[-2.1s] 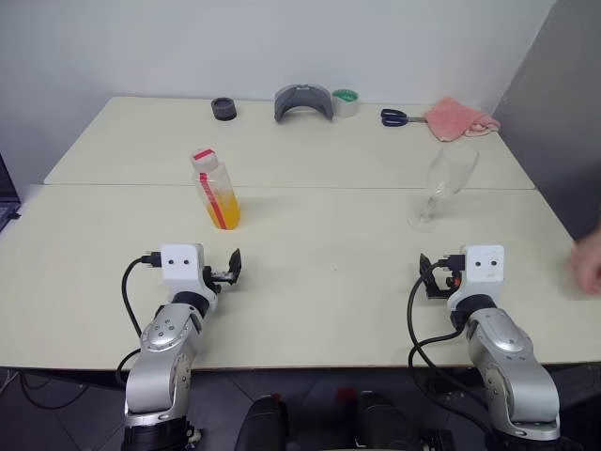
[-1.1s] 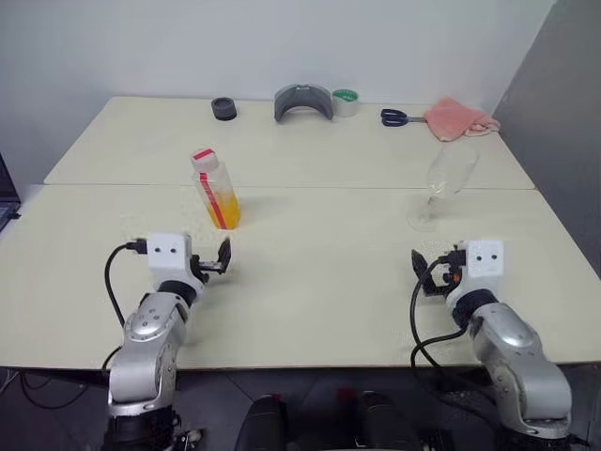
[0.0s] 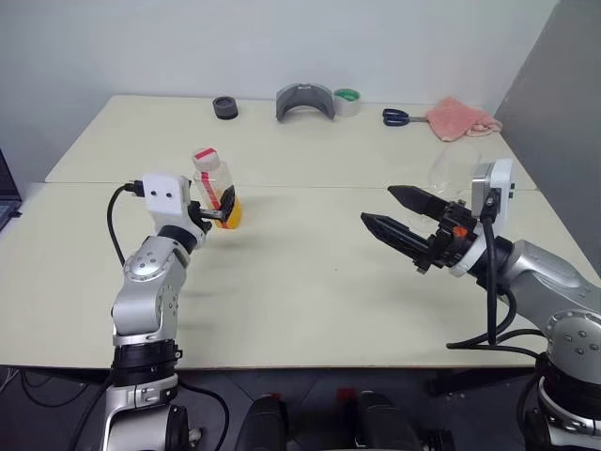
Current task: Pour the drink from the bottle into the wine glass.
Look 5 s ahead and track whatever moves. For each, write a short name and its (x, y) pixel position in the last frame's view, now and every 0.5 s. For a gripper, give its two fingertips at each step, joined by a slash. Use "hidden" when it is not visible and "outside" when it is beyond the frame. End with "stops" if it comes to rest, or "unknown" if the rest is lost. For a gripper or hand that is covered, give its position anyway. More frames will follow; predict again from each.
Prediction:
clear bottle of orange drink: (217, 193) (217, 193) (218, 193) (229, 193) (283, 195) (338, 197) (340, 200) (341, 202) (342, 208) (336, 206) (331, 203)
white bottle cap with red stripe: (205, 160) (206, 159) (207, 159) (220, 159) (280, 158) (341, 160) (344, 162) (346, 164) (347, 168) (339, 165) (332, 161)
left gripper: (233, 185)/(187, 181) (233, 177)/(193, 172) (233, 172)/(199, 169) (244, 169)/(214, 166) (302, 175)/(275, 167) (362, 188)/(341, 173) (365, 191)/(346, 175) (369, 194)/(352, 177) (371, 200)/(355, 181) (364, 198)/(347, 179) (356, 196)/(340, 177)
right gripper: (361, 214)/(387, 188) (365, 215)/(393, 190) (367, 210)/(397, 186) (368, 199)/(400, 175) (360, 170)/(394, 145) (340, 173)/(372, 147) (337, 170)/(364, 147) (334, 168)/(355, 148) (330, 168)/(345, 151) (324, 169)/(350, 143) (319, 169)/(355, 135)

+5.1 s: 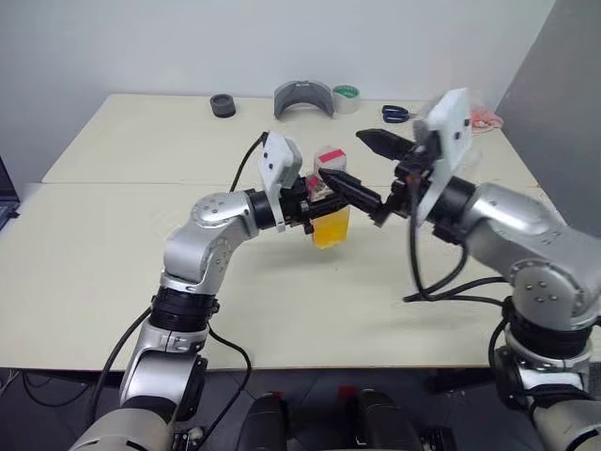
clear bottle of orange drink: (330, 203) (330, 202) (332, 202) (326, 218) (327, 214) (333, 211) (338, 207) (336, 207) (331, 212) (319, 221) (313, 206)
white bottle cap with red stripe: (331, 161) (332, 161) (334, 161) (324, 170) (326, 167) (333, 167) (341, 164) (337, 162) (326, 159) (316, 171) (310, 163)
left gripper: (355, 195)/(338, 177) (356, 195)/(339, 176) (357, 195)/(340, 177) (361, 214)/(350, 190) (359, 210)/(347, 188) (360, 208)/(346, 186) (363, 204)/(350, 183) (364, 203)/(350, 182) (367, 207)/(354, 184) (354, 217)/(342, 193) (345, 198)/(330, 178)
right gripper: (318, 169)/(356, 133) (313, 163)/(345, 138) (311, 162)/(332, 146) (304, 182)/(310, 153) (305, 179)/(323, 147) (309, 176)/(345, 142) (311, 161)/(349, 136) (311, 160)/(329, 142) (308, 165)/(314, 134) (329, 185)/(337, 139) (332, 177)/(365, 139)

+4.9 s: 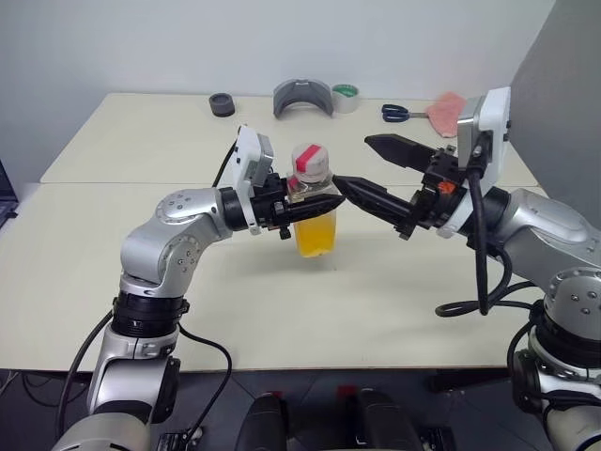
white bottle cap with red stripe: (310, 163) (312, 165) (314, 163) (316, 163) (318, 162) (319, 162) (320, 162) (321, 162) (321, 162) (321, 162) (325, 151)
left gripper: (345, 197)/(330, 178) (347, 201)/(332, 180) (349, 199)/(334, 179) (350, 200)/(335, 179) (352, 200)/(337, 179) (353, 200)/(338, 179) stops
right gripper: (332, 178)/(364, 139) (333, 176)/(366, 141) (317, 177)/(344, 140) (308, 177)/(332, 138) (306, 171)/(331, 131) (303, 169)/(328, 130) (299, 165)/(324, 127) (295, 164)/(320, 126) (296, 171)/(318, 132) (300, 166)/(319, 136) (308, 152)/(319, 130)

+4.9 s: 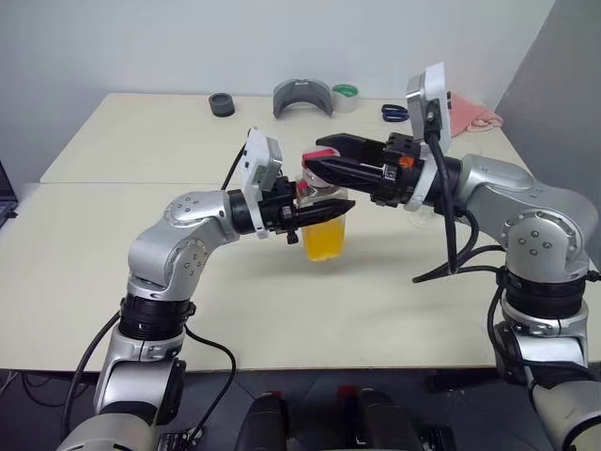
clear bottle of orange drink: (322, 210) (323, 210) (321, 214) (325, 211) (312, 201) (256, 164) (226, 176) (206, 184) (204, 185) stops
white bottle cap with red stripe: (322, 162) (337, 106) (438, 207) (435, 269) stops
left gripper: (356, 203)/(341, 181) (357, 205)/(342, 183) (354, 209)/(339, 187) (359, 206)/(344, 185) (344, 194)/(326, 175) (280, 147)/(249, 140) (243, 154)/(212, 151) (221, 164)/(188, 163) (223, 183)/(184, 182) (224, 202)/(179, 200) (236, 224)/(193, 216)
right gripper: (304, 163)/(316, 141) (321, 110)/(334, 86) (423, 203)/(445, 196) (421, 259)/(447, 257) (399, 248)/(434, 231) (359, 212)/(381, 167) (343, 209)/(363, 166) (334, 208)/(353, 167) (337, 216)/(358, 177) (341, 224)/(363, 188) (357, 230)/(384, 201)

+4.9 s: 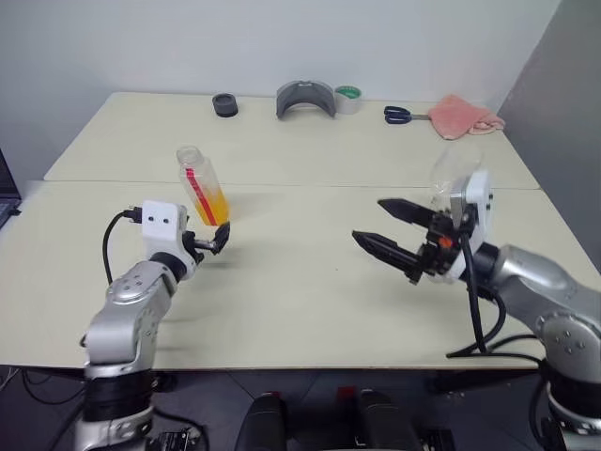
clear wine glass: (444, 184) (444, 184) (444, 184) (444, 184) (443, 184) (430, 183) (350, 178) (304, 188) (300, 195) stops
left gripper: (229, 222)/(184, 216) (264, 234)/(228, 215) (298, 246)/(273, 215) (318, 254)/(298, 215) (317, 255)/(298, 216) (314, 265)/(294, 226) (269, 286)/(235, 258) (238, 303)/(194, 284) (227, 296)/(183, 280) (226, 273)/(182, 263) (216, 237)/(170, 235)
right gripper: (352, 232)/(377, 201) (377, 223)/(409, 203) (403, 214)/(441, 205) (416, 207)/(458, 204) (419, 198)/(441, 197) (412, 196)/(426, 195) (335, 195)/(347, 192) (293, 205)/(306, 201) (291, 223)/(314, 210) (317, 238)/(344, 215) (341, 265)/(363, 228)

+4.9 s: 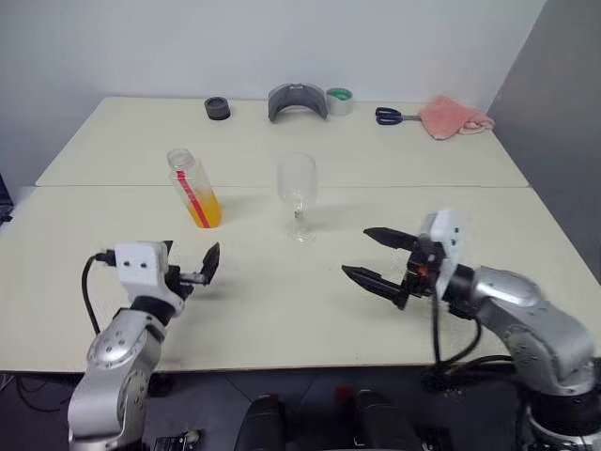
clear bottle of orange drink: (201, 187) (201, 187) (201, 187) (201, 187) (201, 187) (201, 187) (204, 187) (224, 174) (242, 145) (256, 122) (253, 122)
left gripper: (218, 241)/(172, 241) (208, 217)/(161, 213) (210, 208)/(162, 205) (210, 203)/(163, 201) (214, 198)/(168, 196) (223, 186)/(178, 184) (223, 179)/(187, 177) (239, 170)/(212, 160) (260, 150)/(236, 126) (275, 135)/(255, 99) (260, 137)/(263, 101)
right gripper: (342, 267)/(363, 230) (340, 257)/(361, 219) (342, 254)/(363, 213) (344, 251)/(366, 210) (346, 251)/(369, 210) (348, 247)/(373, 208) (351, 245)/(376, 207) (349, 235)/(379, 198) (341, 215)/(374, 180) (332, 203)/(368, 170) (336, 223)/(370, 189)

